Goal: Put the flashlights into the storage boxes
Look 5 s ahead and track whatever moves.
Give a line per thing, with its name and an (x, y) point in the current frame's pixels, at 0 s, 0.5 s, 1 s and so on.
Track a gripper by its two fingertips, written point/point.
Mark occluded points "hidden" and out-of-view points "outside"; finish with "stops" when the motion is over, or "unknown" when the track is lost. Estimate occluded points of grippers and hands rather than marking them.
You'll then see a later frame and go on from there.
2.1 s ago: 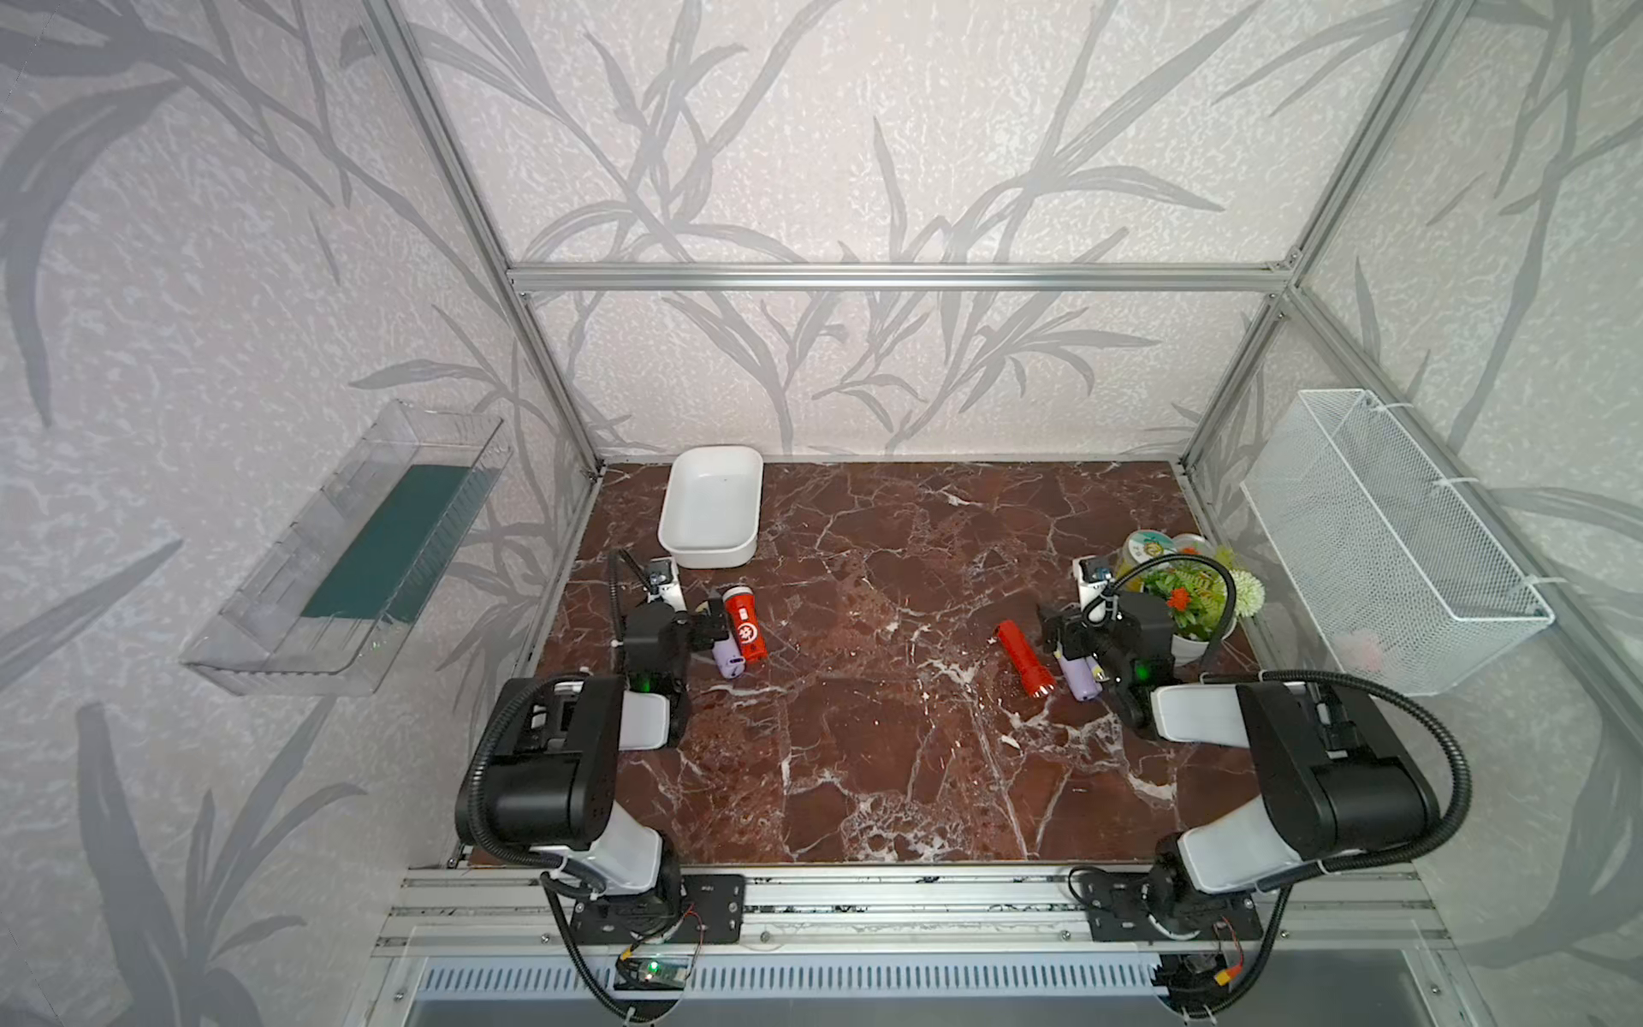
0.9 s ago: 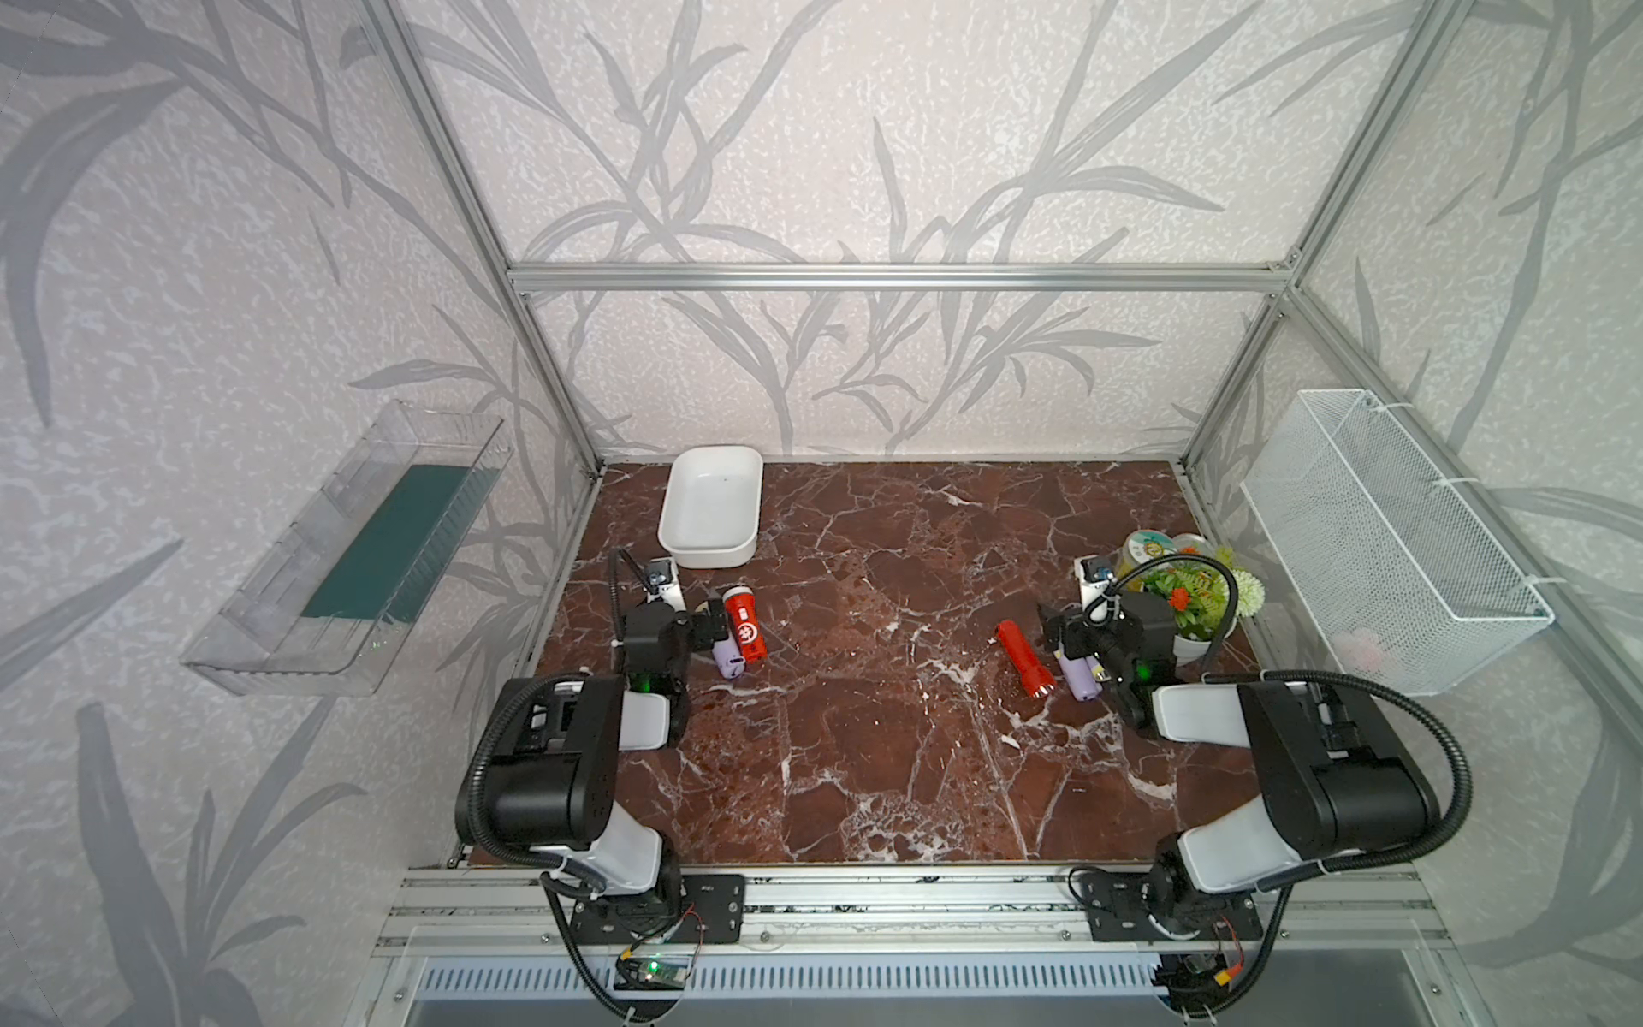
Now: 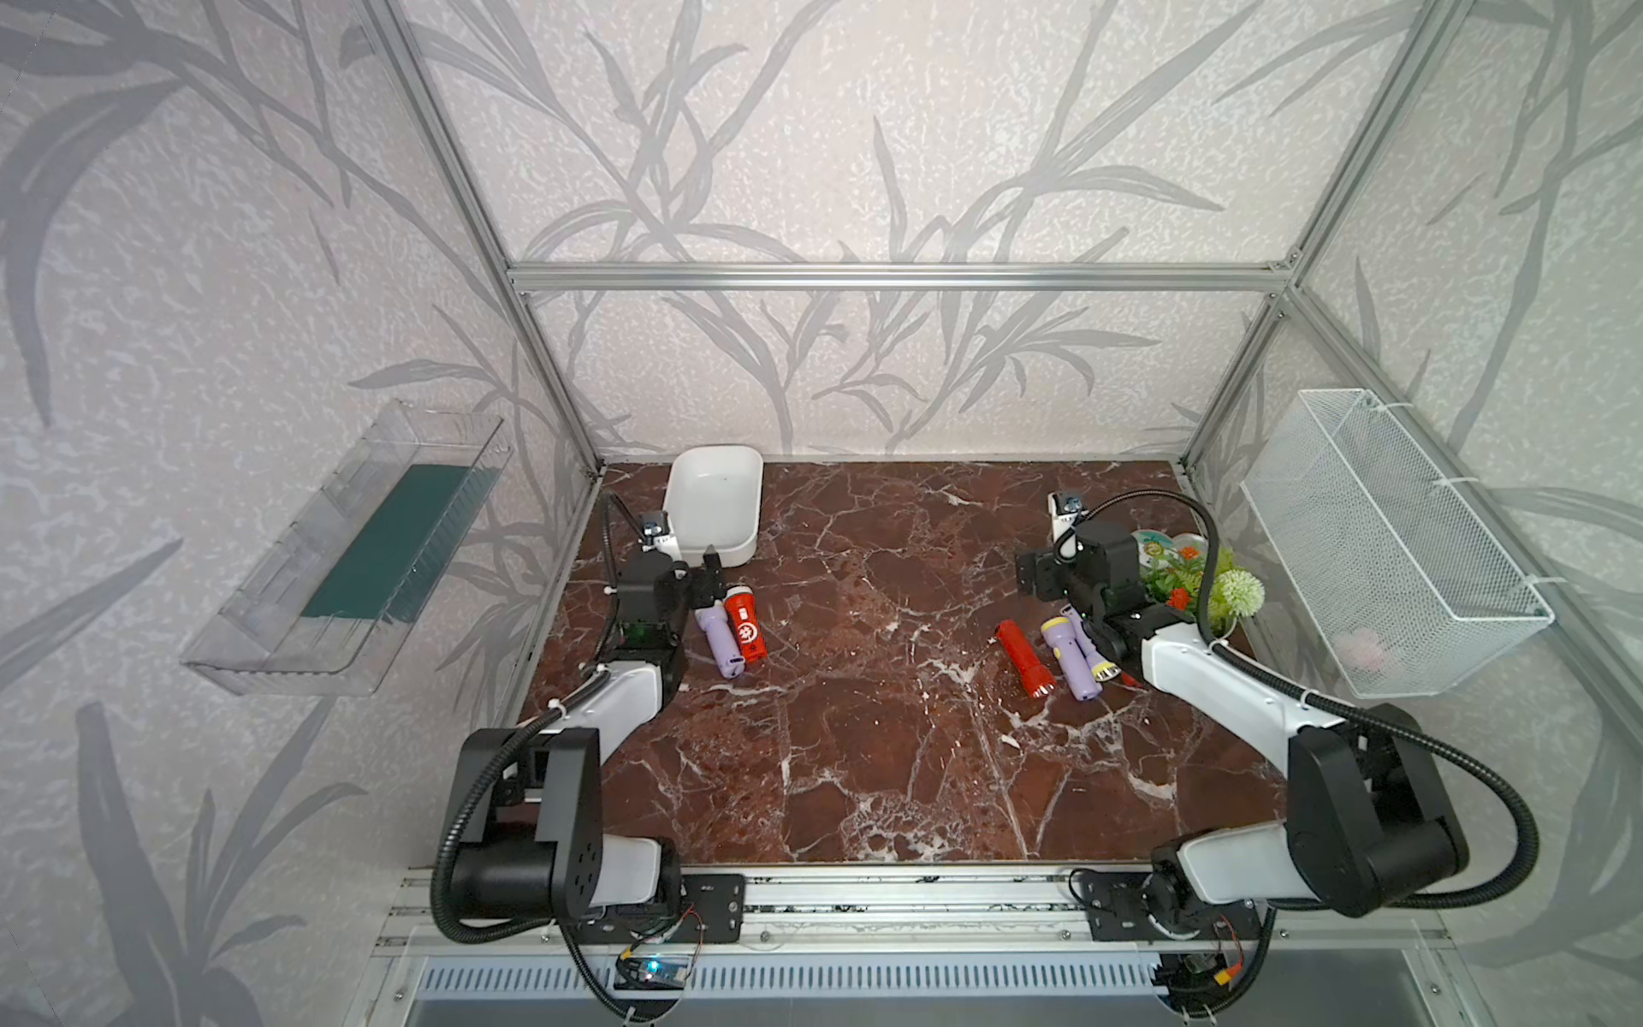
white storage box: (711, 506) (711, 506) (711, 506) (711, 506) (711, 506) (714, 506) (726, 508) (759, 510) stops
robot's left gripper: (656, 557)/(712, 550) (730, 490)/(778, 487) (745, 512)/(790, 509) (748, 507)/(792, 503) (746, 515)/(792, 511) (756, 520)/(785, 518) (771, 516)/(784, 515) (818, 503)/(830, 502) (824, 511)/(845, 510) (802, 499)/(837, 498) (792, 503)/(830, 504)
robot's right gripper: (1019, 547)/(1081, 537) (996, 548)/(1048, 539) (985, 563)/(1033, 553) (978, 568)/(1027, 557) (973, 573)/(1021, 561) (971, 579)/(1017, 567) (972, 590)/(1018, 578) (981, 591)/(1028, 579) (993, 594)/(1043, 582) stops

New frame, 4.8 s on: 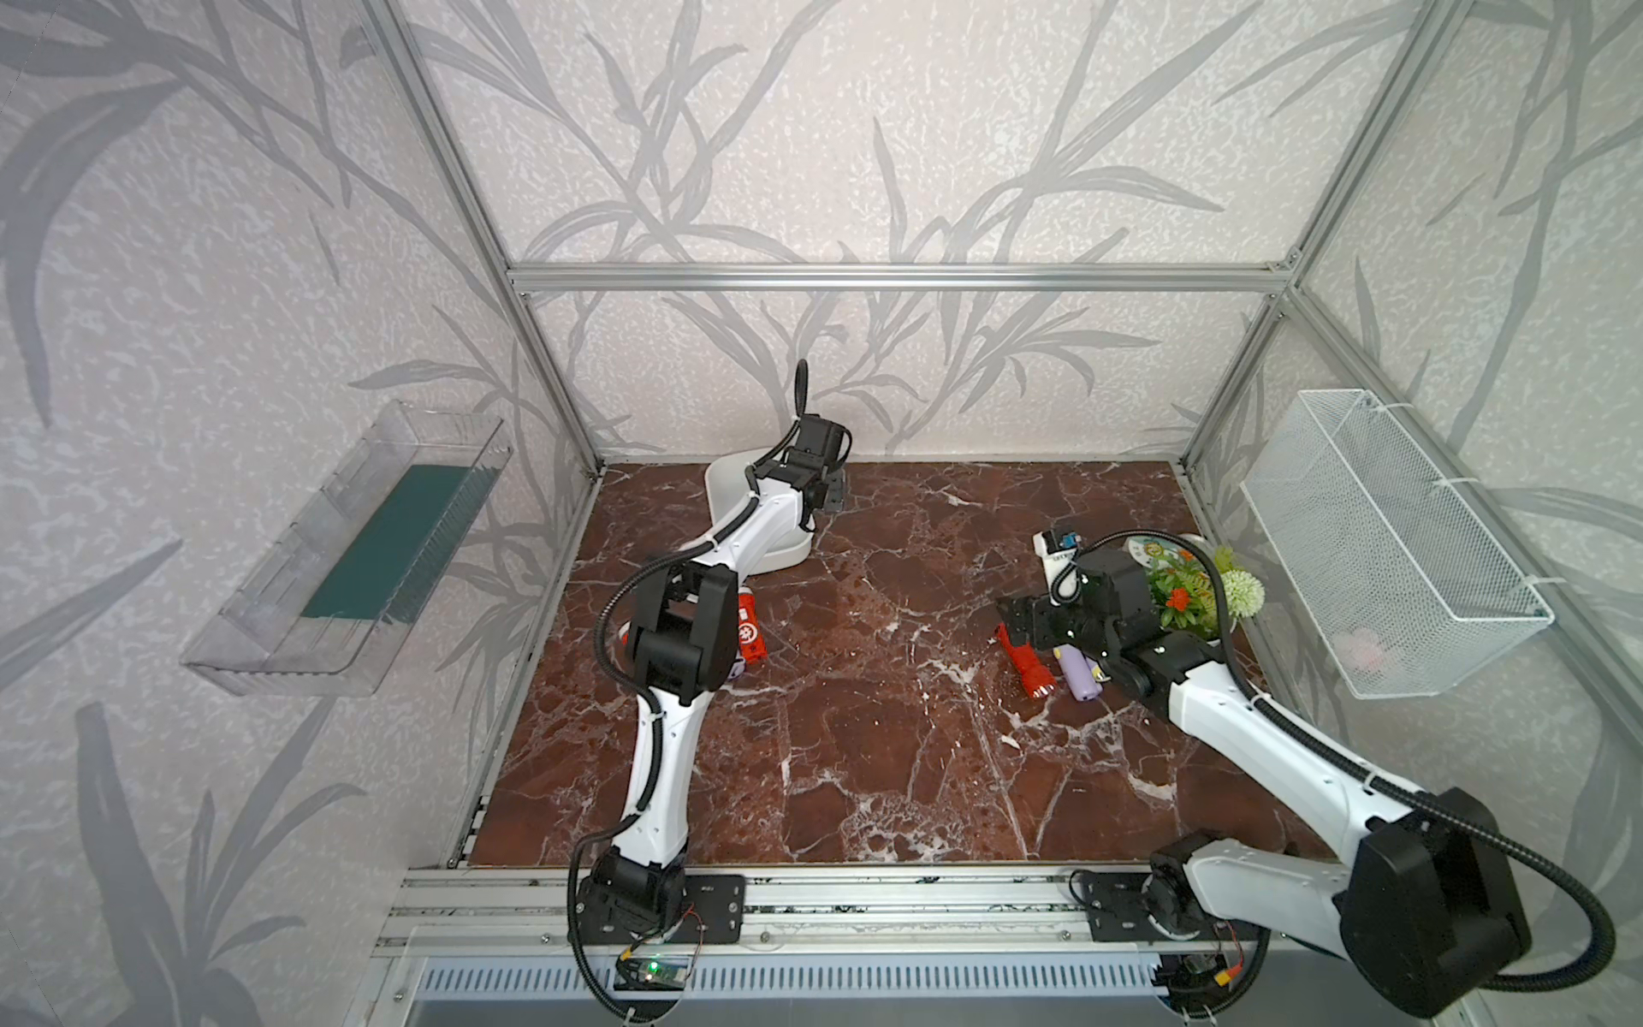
white storage box: (760, 511) (760, 511) (769, 499) (792, 512) (816, 527) (854, 563) (884, 583) (896, 593) stops
robot's left gripper: (794, 488)/(832, 489) (797, 511)/(826, 512) (816, 516)/(821, 516) (831, 521)/(833, 521) (868, 547)/(871, 547) (912, 601)/(915, 602) (928, 623)/(955, 628) (879, 555)/(940, 566) (805, 568)/(858, 572) (818, 573)/(858, 577) (832, 586)/(849, 587)
robot's right gripper: (996, 601)/(1046, 589) (994, 603)/(1043, 592) (994, 606)/(1044, 595) (993, 608)/(1042, 598) (1000, 604)/(1048, 594) (1024, 632)/(1076, 630) (1040, 645)/(1094, 647) (1035, 651)/(1089, 653) (1024, 648)/(1077, 650) (1010, 639)/(1061, 641) (1002, 641)/(1051, 641)

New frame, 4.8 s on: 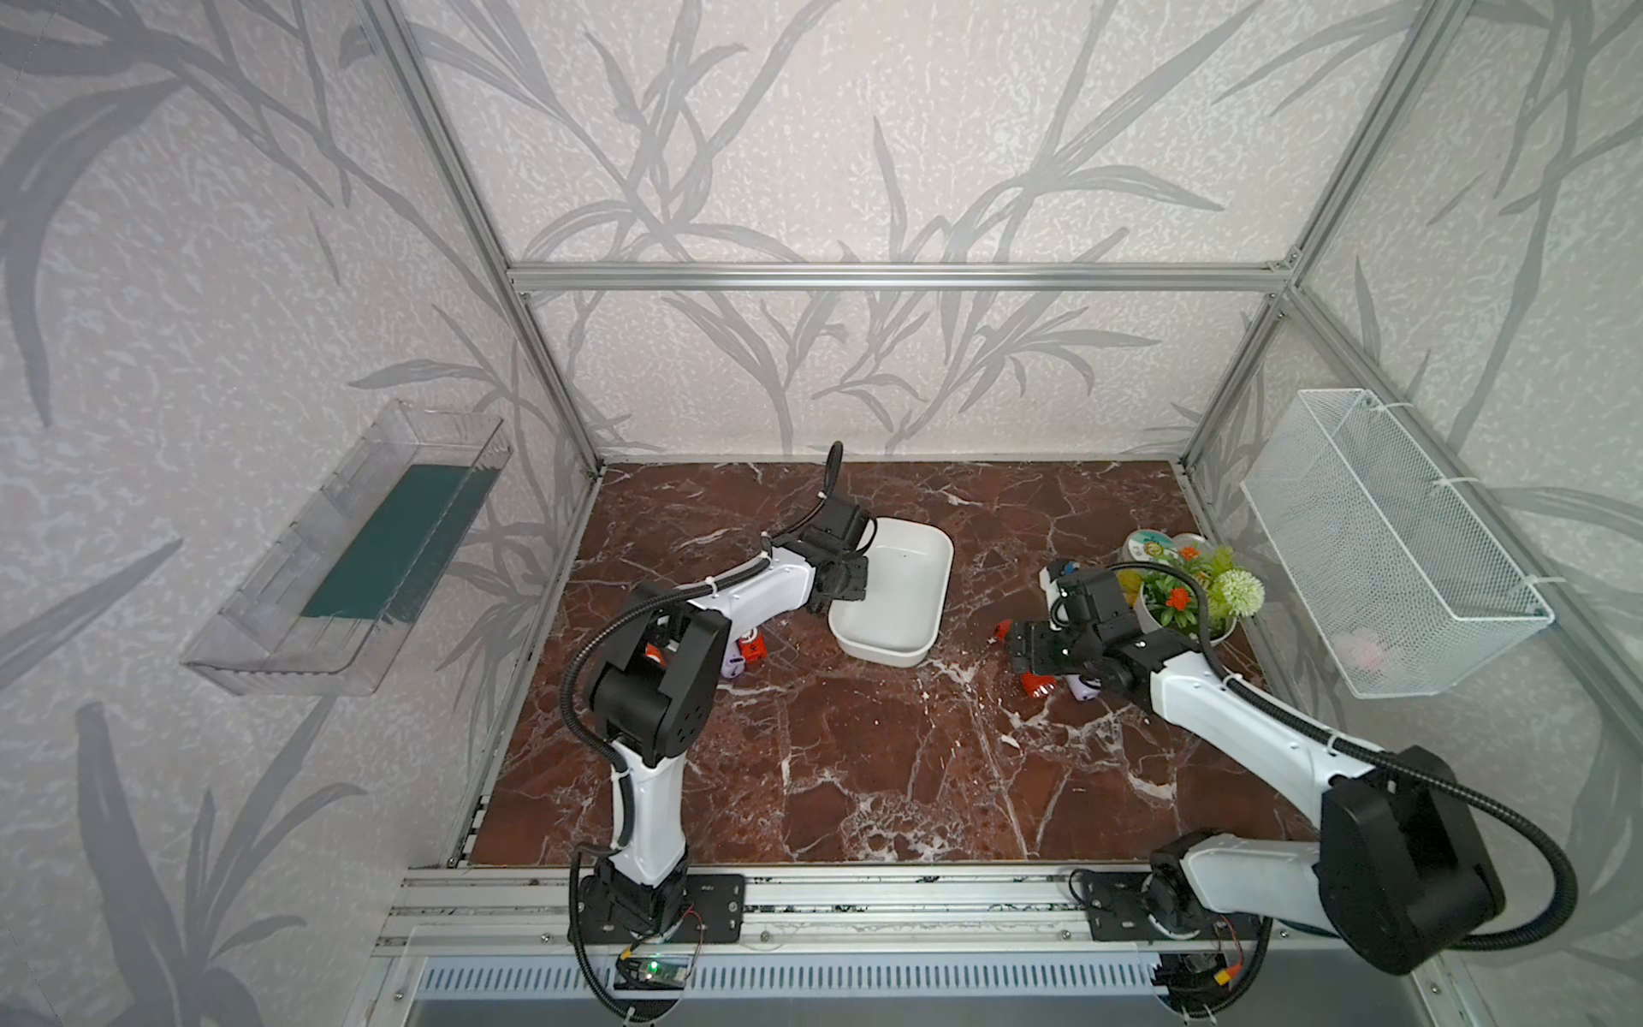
white storage box: (893, 593) (893, 597) (897, 604) (910, 619) (905, 630) stops
red flashlight: (1024, 657) (1024, 657) (1023, 657) (1019, 658) (1015, 660) (1014, 660) (1014, 657) (1009, 636) (961, 620) (913, 609) (897, 616)
robot's left gripper: (832, 578)/(850, 580) (838, 596)/(844, 597) (845, 612)/(850, 612) (858, 629)/(862, 629) (848, 644)/(855, 645) (824, 639)/(884, 641) (806, 614)/(870, 616) (780, 611)/(846, 612) (740, 624)/(805, 617) (721, 633)/(787, 624) (718, 636)/(783, 626)
robot's right gripper: (1005, 640)/(1055, 640) (1000, 641)/(1049, 641) (998, 650)/(1044, 650) (998, 661)/(1037, 659) (997, 662)/(1029, 661) (998, 662)/(1022, 661) (1000, 661)/(1021, 659) (995, 639)/(1016, 637) (953, 596)/(974, 593) (898, 612)/(918, 607) (878, 616)/(897, 611)

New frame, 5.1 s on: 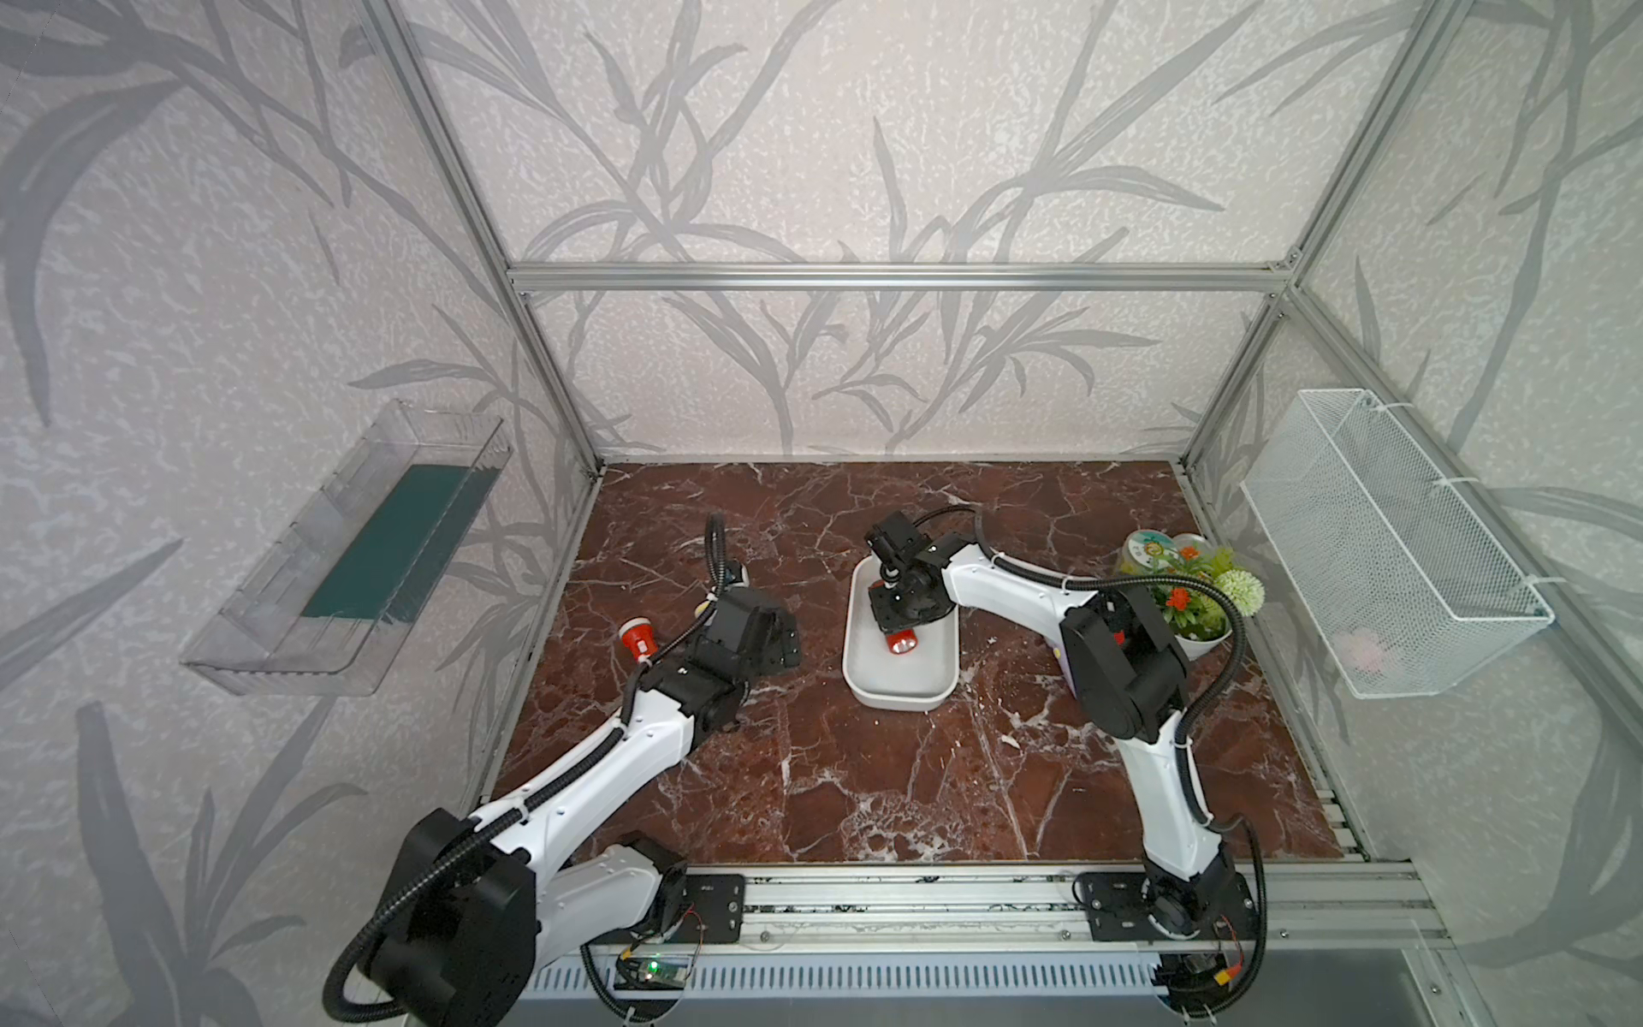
purple flashlight: (1071, 657) (1071, 657) (1071, 657) (1071, 657) (1071, 657) (1071, 657) (1067, 657) (1062, 657) (1049, 649) (1008, 605) (954, 588)
robot's left gripper: (718, 635)/(784, 625) (725, 636)/(790, 627) (756, 634)/(819, 629) (838, 616)/(901, 625) (901, 612)/(962, 627) (920, 618)/(981, 636) (922, 620)/(982, 640) (914, 624)/(973, 646) (890, 623)/(950, 644) (837, 622)/(897, 635) (811, 623)/(873, 636)
robot's right gripper: (875, 619)/(895, 614) (870, 619)/(898, 612) (887, 598)/(917, 590) (980, 629)/(1014, 622) (1044, 644)/(1080, 645) (1043, 653)/(1078, 655) (1043, 660)/(1077, 662) (1042, 662)/(1067, 663) (1039, 657)/(1061, 658) (999, 613)/(1021, 612) (931, 589)/(952, 585)

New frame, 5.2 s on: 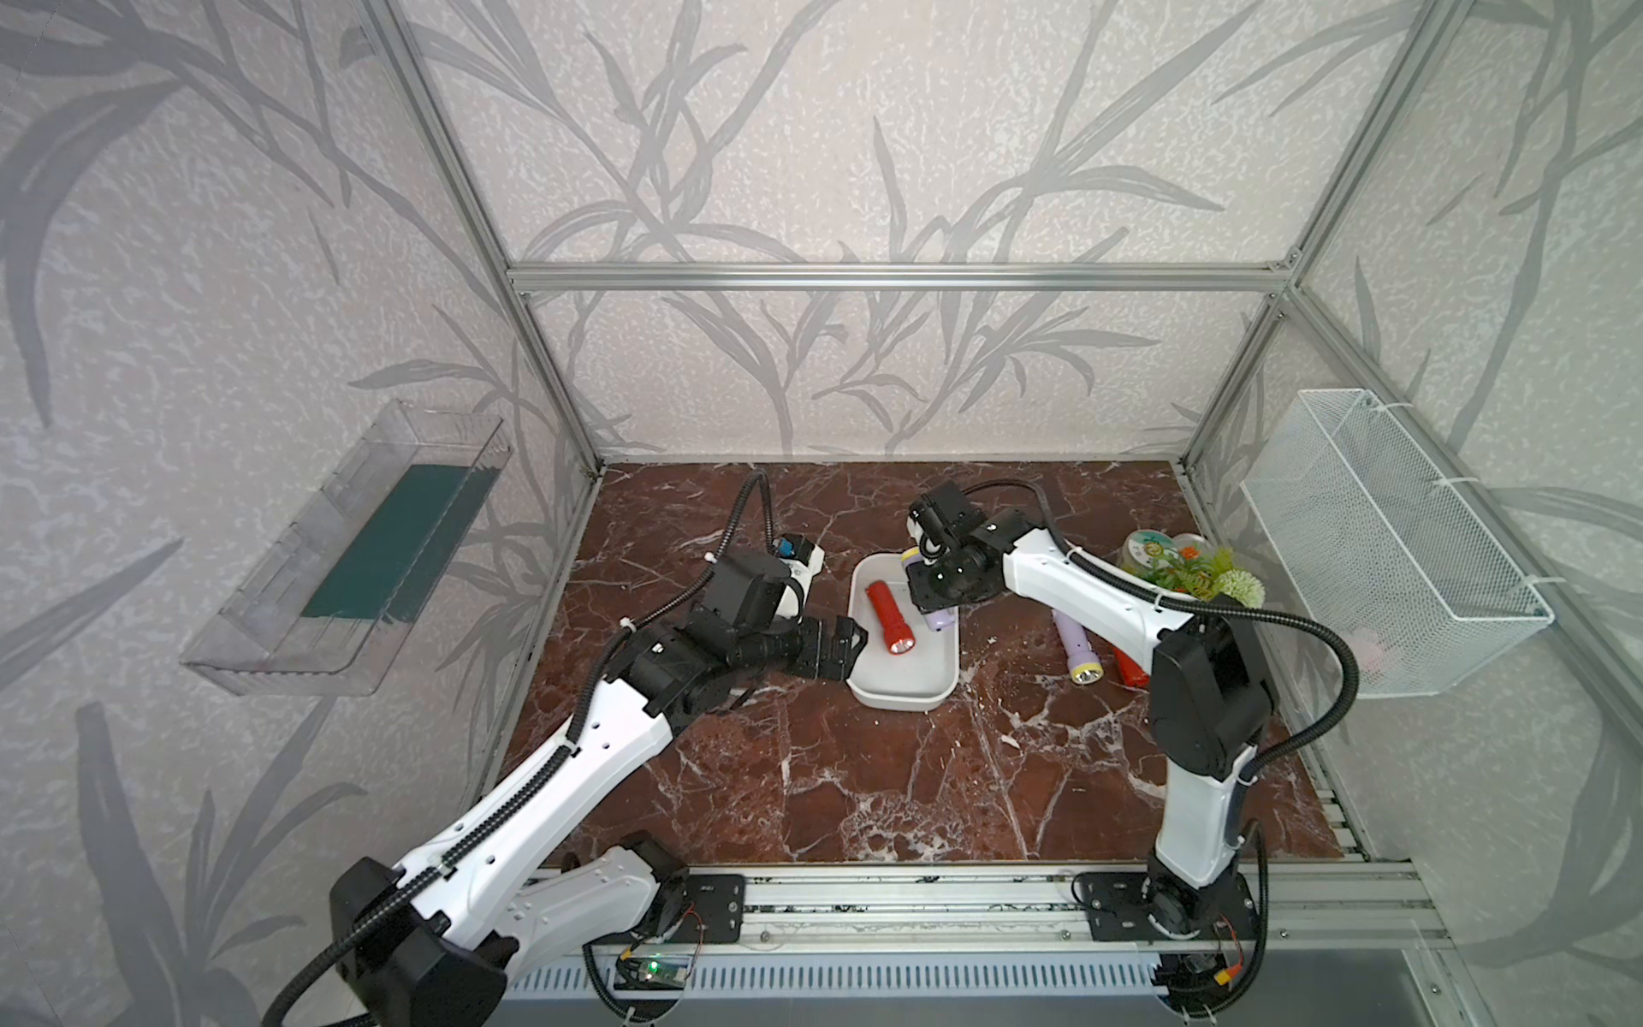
purple flashlight: (1076, 644) (1076, 644) (1076, 644) (1076, 644) (1076, 644) (1076, 644) (1076, 644) (1076, 644) (1076, 644) (1073, 644) (1055, 616)
robot's left gripper: (803, 626)/(866, 638) (801, 627)/(863, 638) (803, 629)/(865, 640) (803, 629)/(865, 639) (819, 627)/(879, 635) (911, 634)/(969, 651) (966, 601)/(1024, 620) (965, 602)/(1024, 622) (953, 611)/(1012, 633) (931, 616)/(990, 640) (907, 621)/(966, 644)
robot's right gripper: (911, 594)/(932, 589) (895, 610)/(916, 605) (893, 612)/(913, 606) (891, 612)/(916, 606) (935, 569)/(966, 562) (1041, 606)/(1075, 606) (1061, 629)/(1095, 633) (1053, 637)/(1086, 641) (1051, 648)/(1081, 651) (1054, 644)/(1076, 647) (1032, 618)/(1054, 620)

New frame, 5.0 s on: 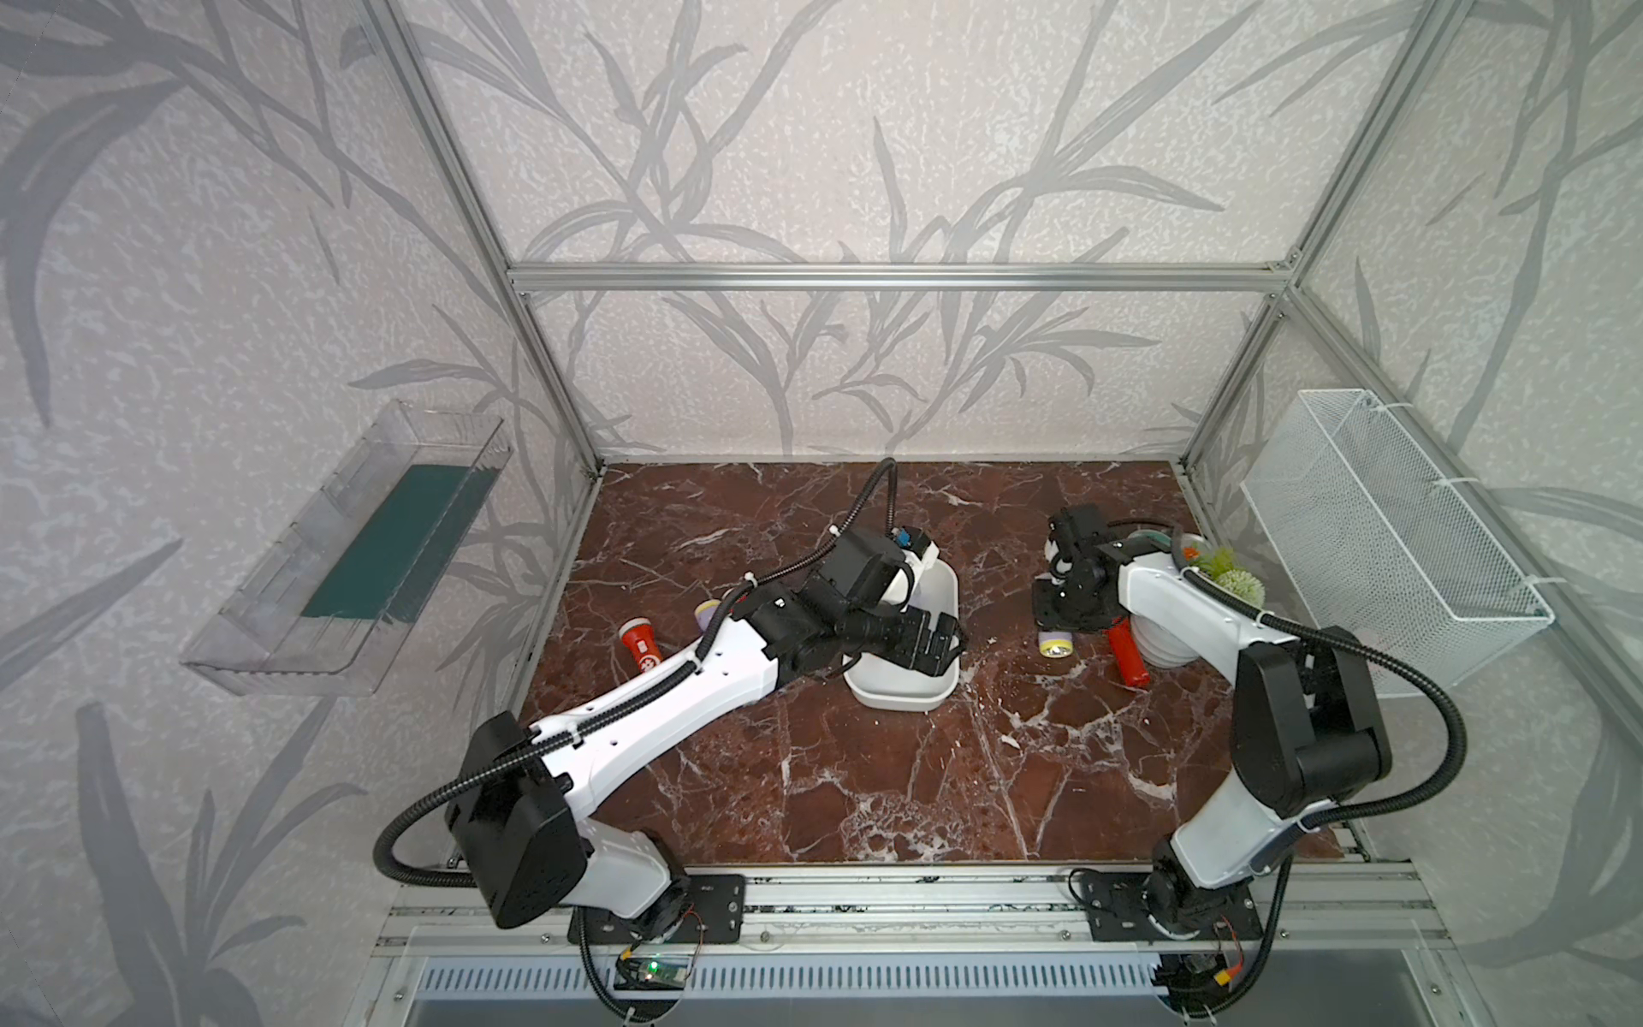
purple flashlight: (1055, 616) (980, 591) (943, 593) (935, 603) (932, 610) (932, 613) (932, 614) hidden hidden hidden hidden
robot's left gripper: (907, 621)/(966, 644) (856, 627)/(917, 647) (823, 634)/(885, 651) (818, 634)/(879, 651) (818, 634)/(879, 650) (827, 637)/(887, 652) (892, 635)/(950, 652) (952, 638)/(1010, 659) (960, 638)/(1017, 659) stops
robot's right gripper: (1032, 618)/(1054, 620) (960, 587)/(982, 585) (921, 601)/(941, 598) (913, 607)/(933, 604) (913, 609)/(938, 605) (925, 583)/(954, 578) (1017, 619)/(1048, 617) (1064, 626)/(1110, 627) (1074, 637)/(1124, 640) (1082, 650)/(1132, 652) (1088, 659)/(1138, 659)

